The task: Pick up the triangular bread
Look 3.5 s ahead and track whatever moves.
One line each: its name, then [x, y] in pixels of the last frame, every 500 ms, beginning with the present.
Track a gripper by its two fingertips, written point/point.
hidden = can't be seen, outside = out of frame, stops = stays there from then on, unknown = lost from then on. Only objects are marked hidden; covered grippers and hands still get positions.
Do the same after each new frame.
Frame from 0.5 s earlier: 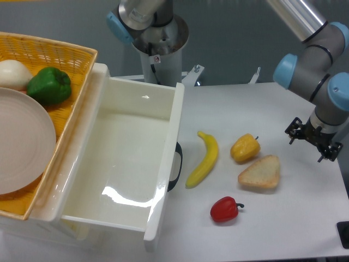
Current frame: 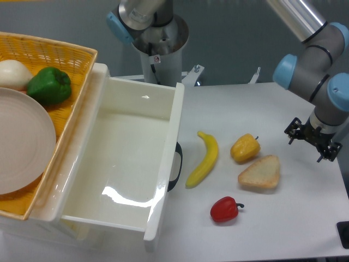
triangular bread: [261, 174] [261, 174] [261, 174] [261, 174] [260, 174] [263, 178] [282, 177] [299, 171]
gripper: [318, 158]/[292, 142] [309, 164]/[283, 150] [303, 171]/[275, 160] [292, 168]/[265, 158] [279, 172]/[258, 163] [273, 170]/[269, 168] [292, 167]/[292, 167] [312, 159]/[312, 159]

